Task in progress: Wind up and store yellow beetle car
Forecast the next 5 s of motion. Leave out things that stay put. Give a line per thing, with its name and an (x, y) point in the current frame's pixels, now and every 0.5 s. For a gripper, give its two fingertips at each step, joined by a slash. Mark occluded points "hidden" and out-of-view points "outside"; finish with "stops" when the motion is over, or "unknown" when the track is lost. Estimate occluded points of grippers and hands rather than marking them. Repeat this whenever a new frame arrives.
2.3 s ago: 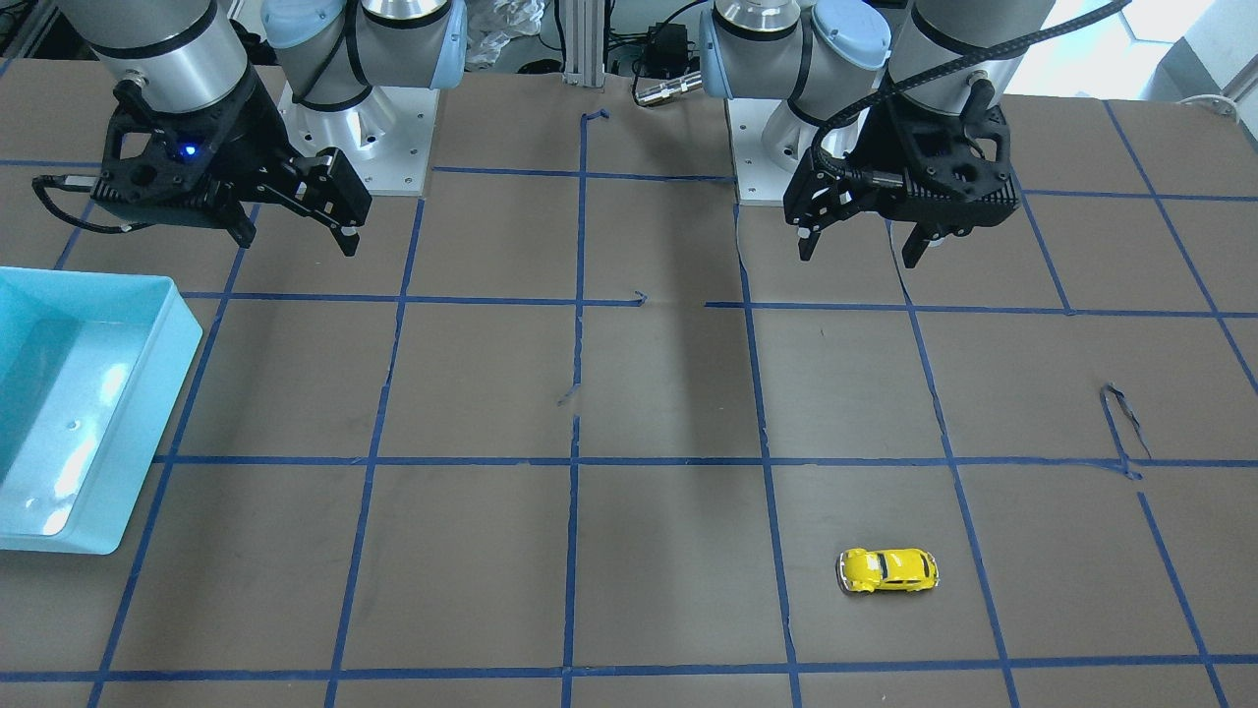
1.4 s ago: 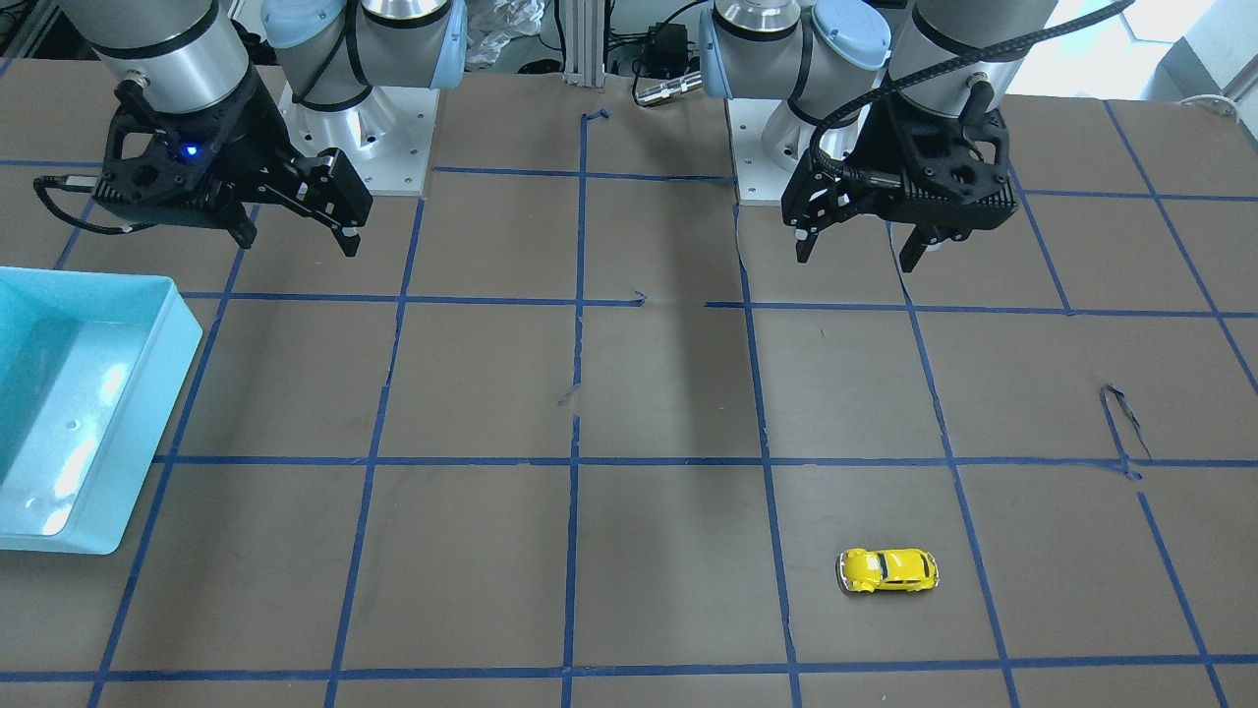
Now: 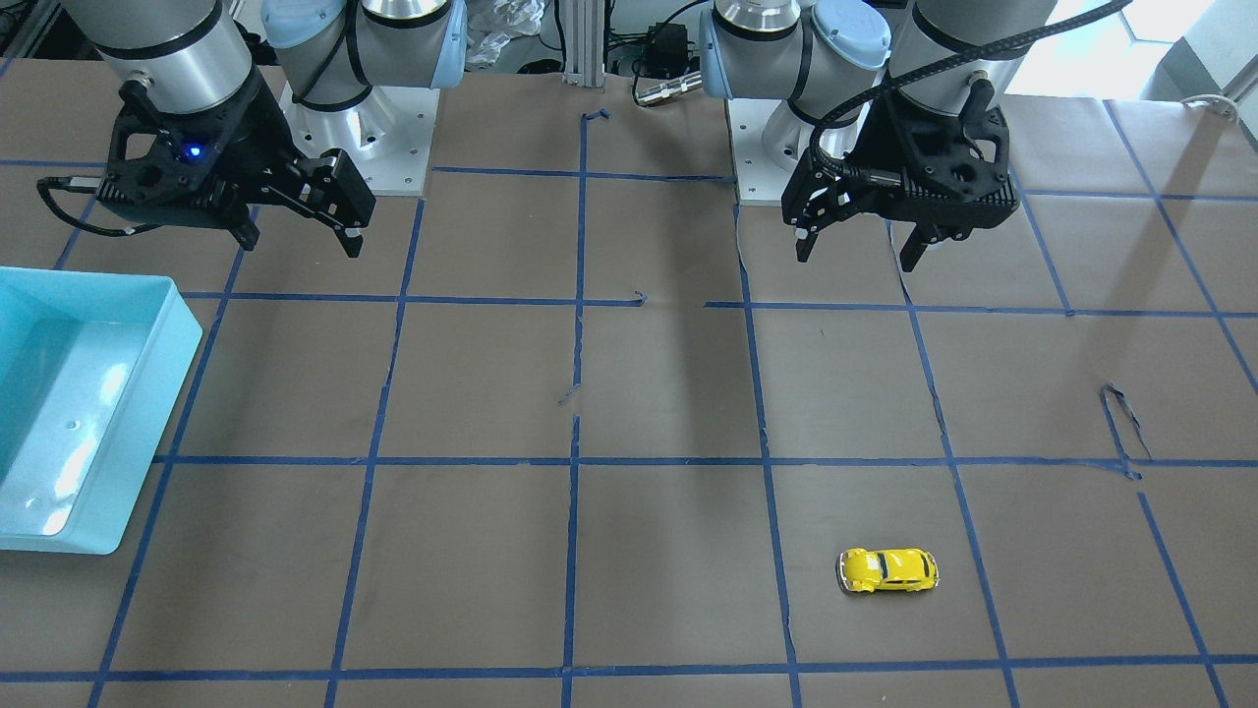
robot's left gripper: (898, 265)/(803, 256) (897, 265)/(802, 256) (894, 304)/(802, 277) (867, 421)/(804, 362) (877, 520)/(854, 445) (890, 602)/(887, 524) (901, 605)/(896, 528) (909, 597)/(896, 522) (897, 606)/(882, 530) (890, 597)/(880, 540) (896, 593)/(886, 543)

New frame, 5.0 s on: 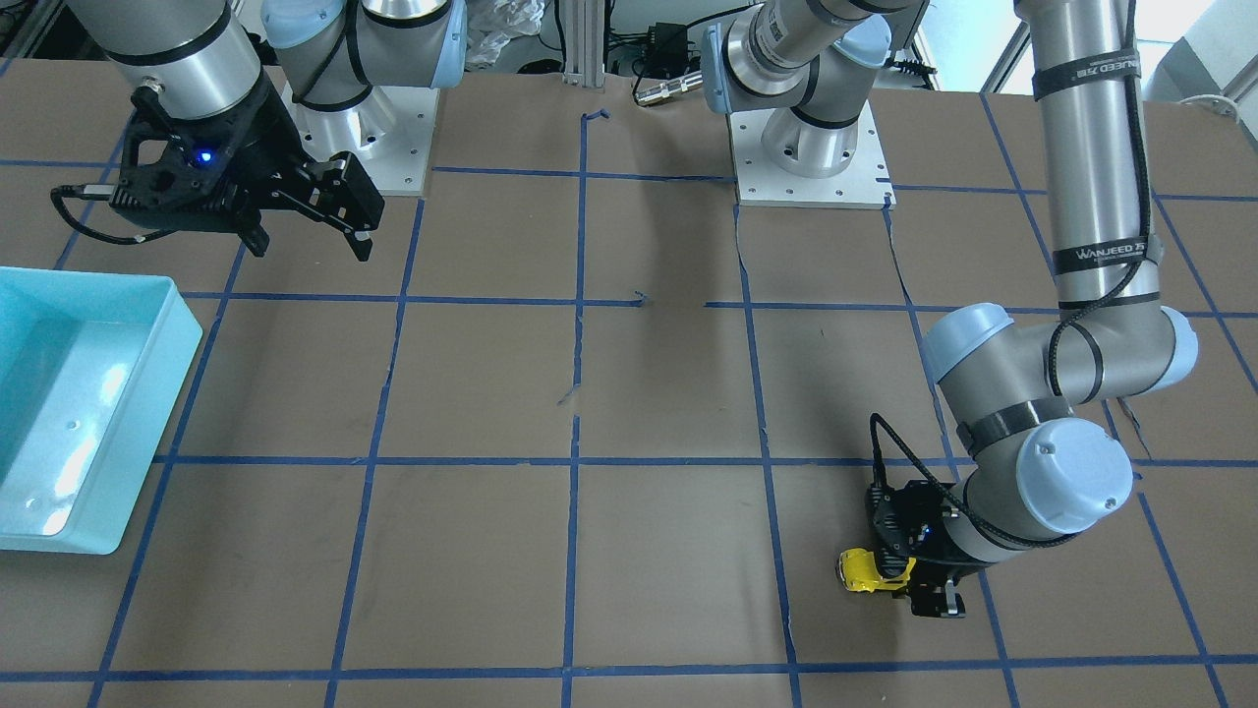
yellow toy beetle car: (889, 570) (889, 570) (890, 570) (893, 570) (907, 568) (927, 567) (947, 565) (959, 564) (967, 563) (949, 562) (900, 561)
robot's left gripper: (895, 593)/(886, 543) (895, 590)/(886, 546) (893, 585)/(887, 552) (898, 585)/(892, 553) (910, 583)/(904, 550) (926, 584)/(919, 552) (952, 581)/(945, 549) (964, 579)/(957, 547) (974, 576)/(967, 545) (982, 578)/(975, 542) (999, 595)/(983, 520)

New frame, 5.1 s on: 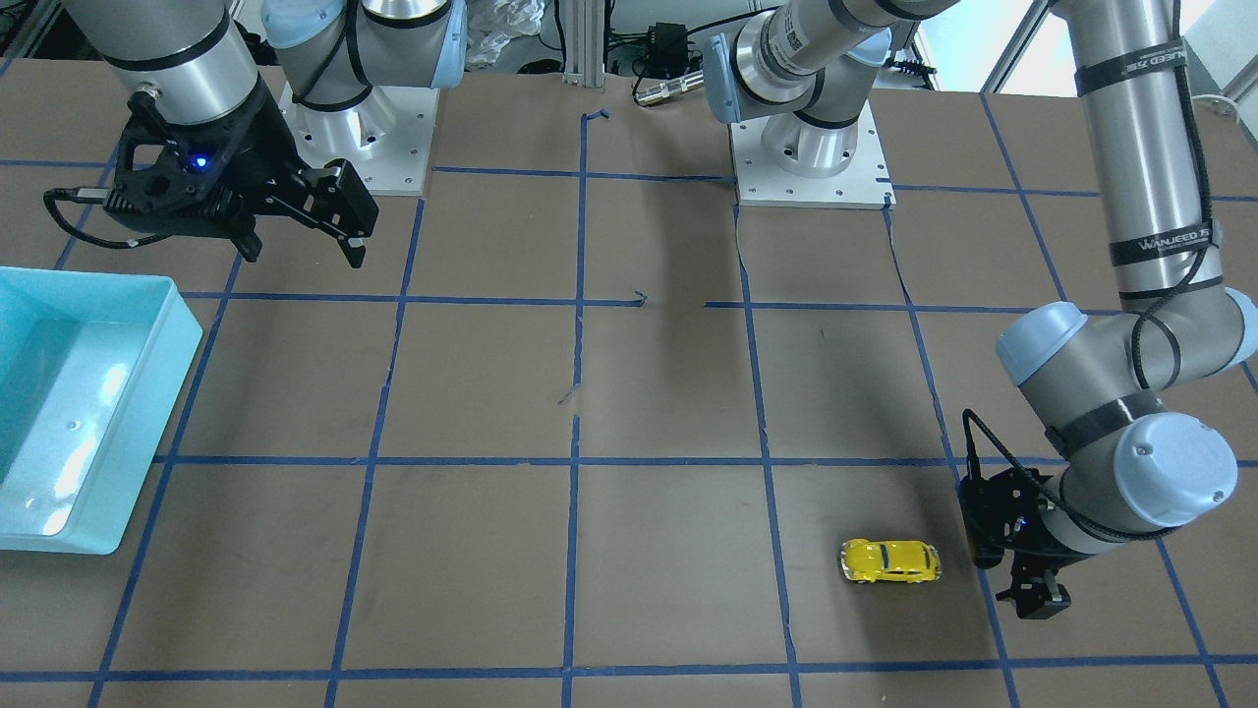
yellow toy beetle car: (890, 561) (716, 559) (542, 557) (446, 557) (424, 557) stops
robot's left gripper: (1000, 595)/(984, 519) (998, 594)/(981, 519) (973, 578)/(945, 502) (948, 480)/(875, 425) (928, 292)/(837, 264) (931, 235)/(833, 226) (911, 225)/(812, 218) (909, 223)/(812, 216) (916, 225)/(818, 221) stops
robot's right gripper: (356, 260)/(261, 254) (355, 258)/(261, 252) (355, 256)/(261, 250) (355, 256)/(261, 250) (355, 258)/(260, 252) (361, 279)/(269, 273) (372, 384)/(277, 398) (405, 464)/(329, 521) (427, 493)/(394, 567) (430, 498)/(420, 572) (435, 502)/(427, 574)

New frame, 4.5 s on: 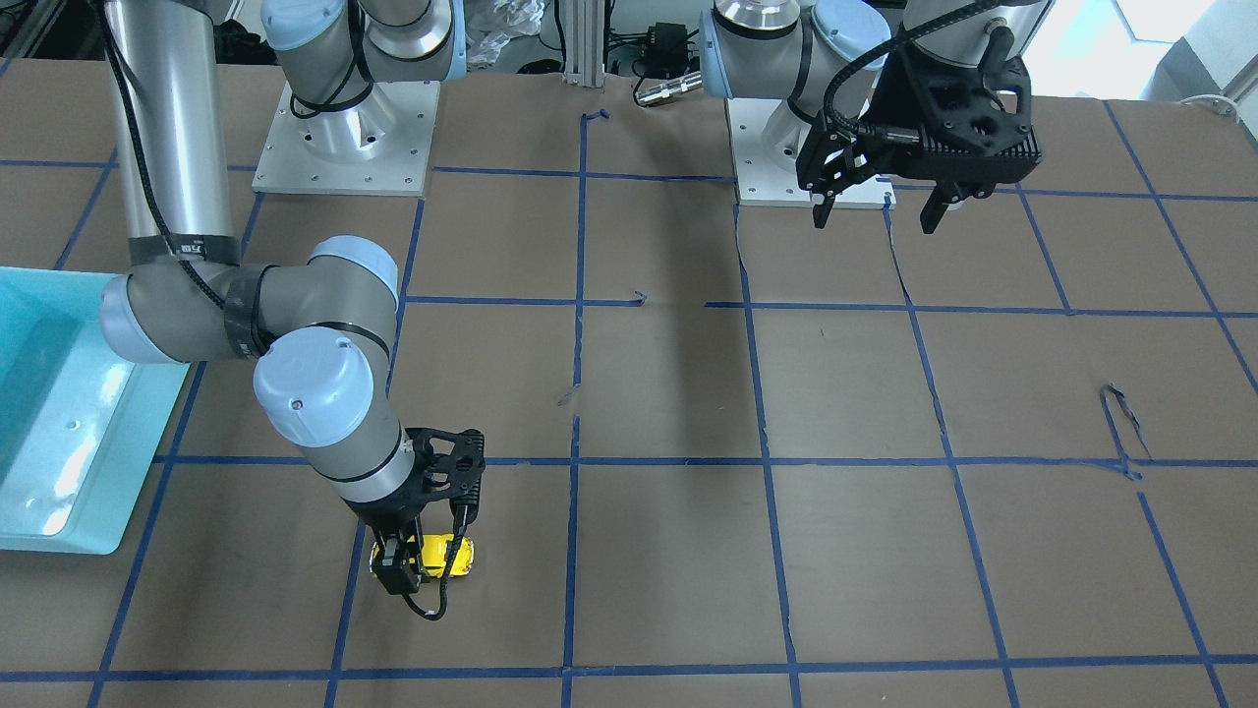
yellow toy beetle car: (421, 557) (416, 549) (411, 542) (315, 522) (134, 488) (56, 442) (14, 404) (42, 399) (69, 395) (90, 399) (96, 401)
robot's right gripper: (431, 498)/(421, 572) (435, 502)/(428, 574) (433, 520)/(428, 558) (380, 505)/(370, 545) (156, 471)/(126, 514) (26, 422)/outside (26, 383)/(3, 422) (43, 381)/(27, 417) (79, 378)/(66, 413) (83, 374)/(64, 425) (44, 352)/outside

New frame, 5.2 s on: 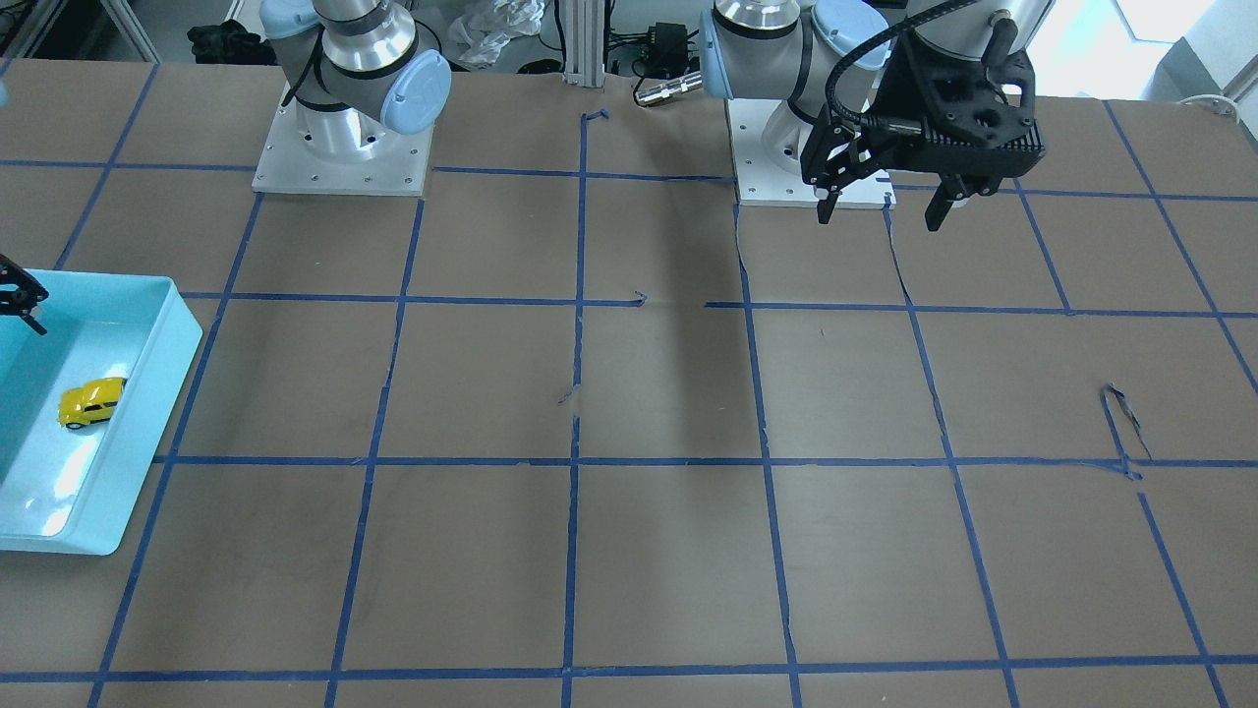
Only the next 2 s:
robot's right gripper: (36, 332)/outside (60, 299)/outside (104, 275)/(15, 260) (211, 274)/(117, 256) (320, 256)/(226, 238)

